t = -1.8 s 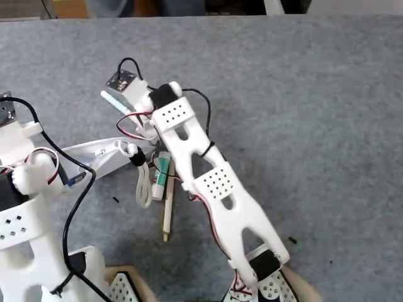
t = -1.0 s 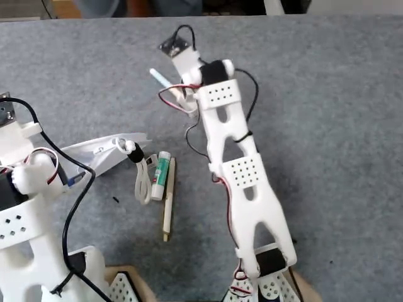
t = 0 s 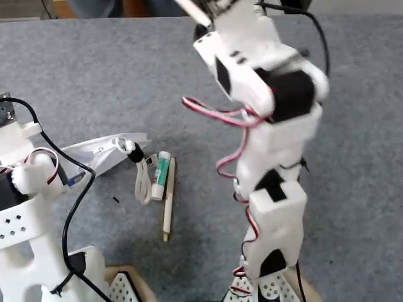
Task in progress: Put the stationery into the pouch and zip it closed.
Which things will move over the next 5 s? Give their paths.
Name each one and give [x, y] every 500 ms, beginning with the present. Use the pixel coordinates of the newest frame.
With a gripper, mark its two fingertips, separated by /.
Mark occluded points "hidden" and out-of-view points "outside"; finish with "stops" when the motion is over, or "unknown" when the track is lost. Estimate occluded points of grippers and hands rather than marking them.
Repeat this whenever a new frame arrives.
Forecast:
pastel blue and pink pen: [196, 13] [212, 33] [217, 88] [218, 127] [215, 143] [211, 153] [206, 160] [204, 167] stops
right gripper: [202, 26]/[212, 19] [220, 50]/[234, 42] [223, 99]/[235, 91] [222, 133]/[232, 126] [218, 148]/[226, 141] [219, 163]/[226, 157] [219, 179]/[225, 173] [216, 190]/[223, 184] [213, 176]/[222, 170] [209, 150]/[222, 142] [181, 147]/[195, 139]

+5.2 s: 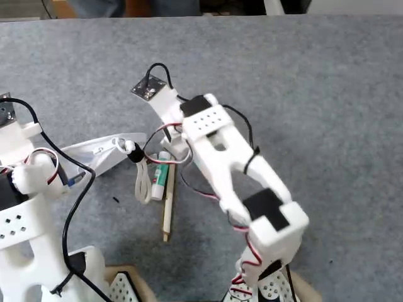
pastel blue and pink pen: [203, 169] [203, 169] [205, 167] [205, 157] [190, 109] [158, 88] [129, 86] [115, 93] [98, 88] [108, 78] [114, 83]
translucent white zipper pouch: [101, 157] [101, 157] [101, 157] [101, 157] [101, 157] [101, 157] [102, 157] [104, 157] [114, 151] [128, 148] [131, 149]
coiled white USB cable: [140, 172] [139, 172] [139, 172] [139, 172] [139, 172] [139, 173] [141, 173] [142, 174] [154, 170] [172, 170] [175, 174]
left gripper: [65, 186]/[69, 183] [65, 186]/[69, 183] [65, 186]/[69, 183] [65, 186]/[69, 184] [65, 186]/[69, 184] [65, 186]/[70, 184] [67, 185]/[72, 183] [68, 185]/[73, 183] [80, 175]/[84, 172] [95, 168]/[100, 166] [100, 169]/[105, 167]
right gripper: [170, 146]/[184, 137] [176, 152]/[191, 143] [182, 152]/[195, 143] [186, 139]/[193, 134] [173, 94]/[182, 89] [142, 75]/[153, 68] [105, 71]/[122, 59] [90, 81]/[109, 63] [74, 75]/[95, 59] [85, 61]/[106, 48] [95, 64]/[114, 54]

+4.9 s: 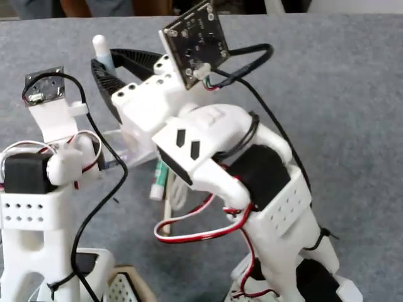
pastel blue and pink pen: [112, 81] [122, 94] [130, 154] [129, 153] [128, 152] [127, 152] hidden hidden hidden hidden hidden
translucent white zipper pouch: [131, 149] [131, 150] [131, 150] [131, 147] [131, 145] [128, 143] [118, 138] [109, 134] [105, 132] [100, 133] [93, 136]
coiled white USB cable: [176, 174] [174, 174] [175, 174] [176, 170] [177, 166] [176, 162] [168, 158] [159, 153] [154, 149] [147, 145] [137, 143]
left gripper: [100, 169]/[105, 167] [100, 169]/[105, 167] [100, 169]/[105, 167] [99, 168]/[104, 166] [97, 167]/[102, 165] [94, 165]/[99, 163] [85, 161]/[90, 159] [76, 158]/[81, 156] [73, 156]/[78, 154] [68, 157]/[73, 154] [61, 158]/[65, 155]
right gripper: [93, 61]/[111, 51] [105, 77]/[123, 66] [110, 75]/[137, 50] [128, 88]/[155, 66] [147, 102]/[173, 81] [165, 112]/[190, 93] [177, 111]/[202, 94] [190, 110]/[215, 95] [190, 126]/[212, 114] [178, 150]/[196, 140] [166, 164]/[183, 154]

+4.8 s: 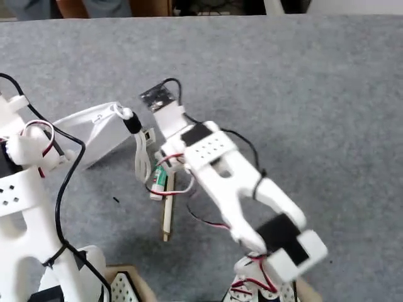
beige pen: [169, 199] [170, 200] [171, 200] [172, 201] [175, 202] [178, 203] [176, 195] [184, 158] [193, 112] [186, 84] [157, 87]
green and white glue stick: [161, 176] [162, 177] [163, 178] [164, 180] [167, 179] [169, 180] [162, 180] [156, 178] [152, 176] stops
translucent white zipper pouch: [93, 135] [93, 137] [93, 138] [93, 138] [93, 138] [93, 137] [92, 137] [92, 137] [93, 137] [97, 137] [106, 138]
coiled white USB cable: [139, 143] [136, 141] [134, 140] [133, 141] [133, 141] [134, 138] [137, 132] [136, 135] [134, 140] [139, 141] [149, 146]
left gripper: [60, 158]/[65, 155] [61, 159]/[65, 156] [61, 159]/[65, 156] [61, 159]/[65, 156] [61, 159]/[65, 156] [61, 159]/[65, 156] [61, 159]/[65, 156] [61, 159]/[65, 156] [61, 159]/[65, 156] [65, 159]/[70, 156] [74, 160]/[79, 157]
right gripper: [167, 163]/[184, 153] [163, 166]/[181, 157] [162, 168]/[180, 160] [166, 169]/[184, 161] [168, 166]/[187, 160] [168, 168]/[188, 164] [167, 163]/[177, 160] [177, 124]/[184, 122] [187, 79]/[195, 77] [169, 50]/[180, 44] [124, 46]/[134, 36]

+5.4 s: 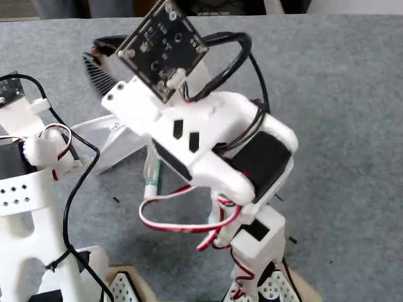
beige pen: [118, 85] [108, 101] [95, 117] [87, 117] [83, 115] [82, 115] hidden hidden hidden hidden hidden
translucent white zipper pouch: [106, 142] [105, 141] [105, 141] [106, 141] [106, 141] [106, 141] [106, 141] [102, 140] [96, 139] [92, 139] [87, 138]
coiled white USB cable: [150, 149] [150, 149] hidden hidden hidden hidden [151, 149] [147, 147] [140, 143] [135, 141] [128, 141]
left gripper: [75, 162]/[80, 160] [74, 162]/[79, 159] [73, 162]/[78, 159] [74, 162]/[79, 159] [75, 162]/[80, 159] [75, 162]/[80, 159] [75, 161]/[80, 159] [71, 161]/[76, 158] [65, 161]/[69, 158] [61, 161]/[65, 158] [56, 162]/[60, 158]
right gripper: [85, 55]/[95, 42] [74, 77]/[86, 60] [63, 97]/[73, 81] [54, 97]/[63, 81] [49, 95]/[60, 77] [49, 95]/[65, 64] [102, 63]/[131, 33] [162, 51]/[193, 34] [203, 68]/[230, 60] [202, 89]/[225, 83] [176, 113]/[198, 105]

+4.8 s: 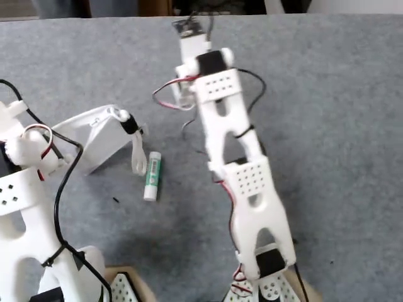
green and white glue stick: [152, 176] [152, 176] [152, 176] [152, 176] [152, 176] [152, 176] [152, 176] [153, 172] [155, 160] [161, 139] [170, 101]
translucent white zipper pouch: [91, 138] [80, 138] [74, 138] [74, 138] [74, 138] [74, 138] [74, 138] [74, 138] [75, 138] [81, 139] [97, 140]
coiled white USB cable: [134, 141] [119, 141] [111, 141] [113, 140] [114, 139] [114, 139] [115, 138] [116, 138] [118, 136] [126, 138] [141, 143]
left gripper: [59, 161]/[64, 158] [51, 162]/[55, 159] [45, 163]/[50, 160] [45, 163]/[50, 160] [45, 163]/[50, 160] [45, 163]/[50, 160] [45, 163]/[50, 160] [45, 163]/[50, 160] [45, 163]/[50, 160] [51, 163]/[56, 160] [66, 162]/[71, 159]
right gripper: [184, 103]/[207, 96] [163, 127]/[184, 120] [151, 143]/[172, 136] [152, 147]/[172, 141] [148, 153]/[169, 148] [143, 159]/[166, 156] [144, 162]/[164, 160] [147, 158]/[163, 156] [148, 145]/[161, 143] [151, 121]/[166, 117] [160, 77]/[179, 73]

